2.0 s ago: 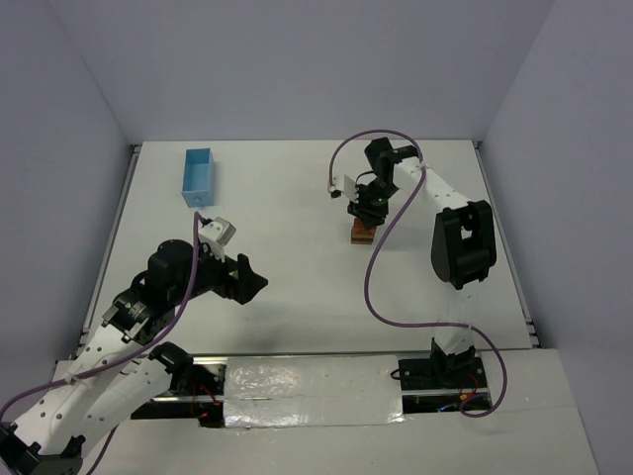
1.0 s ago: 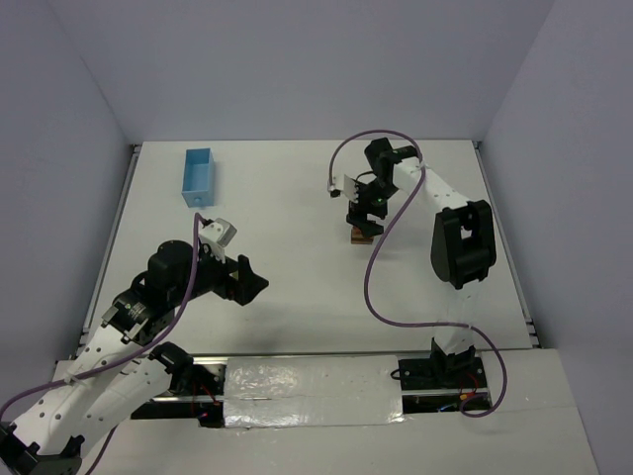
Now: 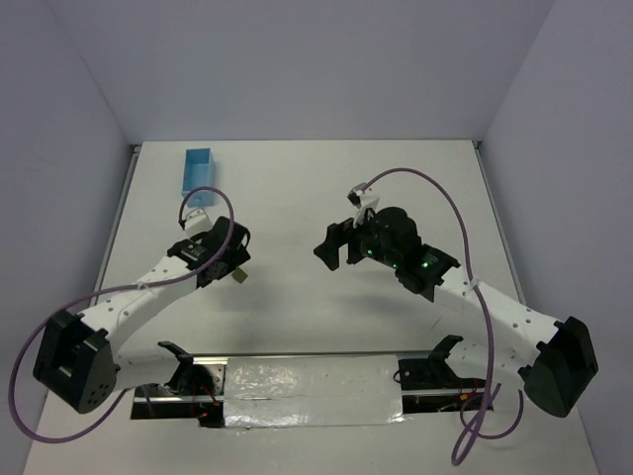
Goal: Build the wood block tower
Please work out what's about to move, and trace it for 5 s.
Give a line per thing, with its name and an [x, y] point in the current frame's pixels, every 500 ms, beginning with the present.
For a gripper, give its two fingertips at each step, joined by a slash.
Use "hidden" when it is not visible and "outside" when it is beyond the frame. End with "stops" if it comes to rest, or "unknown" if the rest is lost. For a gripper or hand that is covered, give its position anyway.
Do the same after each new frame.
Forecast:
olive green wood block: [239, 276] [239, 276] [239, 276] [239, 276] [245, 269] [263, 252] [280, 267] [282, 271] [282, 275] [282, 275] [307, 249]
robot's left gripper: [210, 273]/[237, 255] [223, 271]/[241, 253] [228, 279]/[244, 264] [228, 280]/[239, 268] [231, 276]/[240, 268] [253, 247]/[262, 245] [279, 256]/[281, 265] [279, 261]/[280, 272] [280, 264]/[280, 275] [281, 265]/[280, 276] [270, 240]/[282, 258]
robot's right gripper: [316, 249]/[342, 234] [325, 245]/[355, 236] [328, 250]/[358, 241] [328, 251]/[358, 242] [328, 253]/[357, 244] [316, 254]/[332, 250] [299, 257]/[299, 255] [292, 271]/[289, 263] [284, 272]/[283, 265] [283, 272]/[283, 266] [296, 260]/[297, 253]

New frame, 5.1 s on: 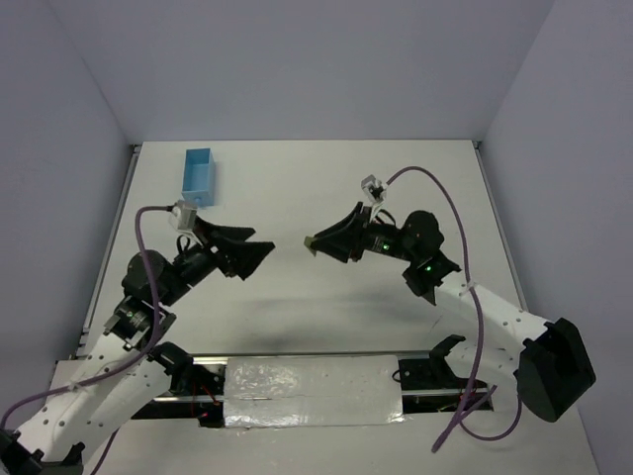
olive green wood block: [312, 244] [350, 216] [364, 219] stops
robot's left gripper: [253, 229]/[272, 242] [204, 253]/[238, 258] [207, 256]/[240, 263] [208, 256]/[241, 263] [210, 257]/[242, 265] [212, 257]/[244, 266] [213, 258]/[245, 267] [214, 258]/[246, 268] [214, 259]/[246, 269] [216, 259]/[248, 270] [210, 258]/[244, 266]
robot's right gripper: [311, 243]/[313, 237] [353, 221]/[357, 211] [364, 222]/[366, 213] [364, 229]/[365, 221] [364, 226]/[366, 218] [364, 226]/[366, 217] [363, 225]/[364, 216] [362, 223]/[364, 215] [360, 225]/[362, 216] [360, 228]/[362, 216] [358, 223]/[366, 196]

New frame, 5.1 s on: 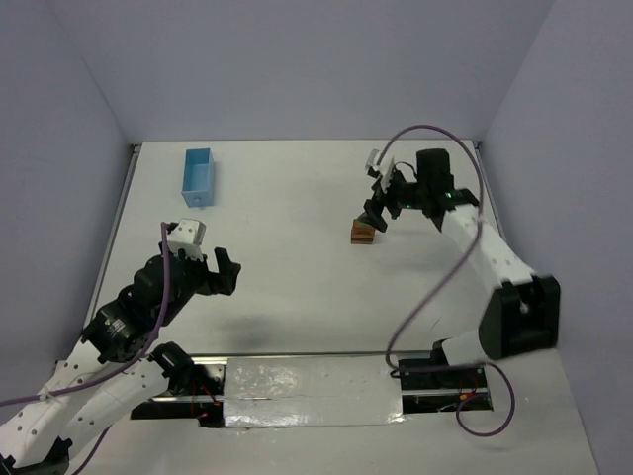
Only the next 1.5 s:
robot's left gripper: [204, 258]/[239, 263] [148, 261]/[186, 249] [138, 264]/[176, 248] [140, 264]/[177, 249]
robot's right gripper: [358, 218]/[371, 189] [414, 219]/[450, 218] [429, 244]/[466, 246] [432, 245]/[469, 249]

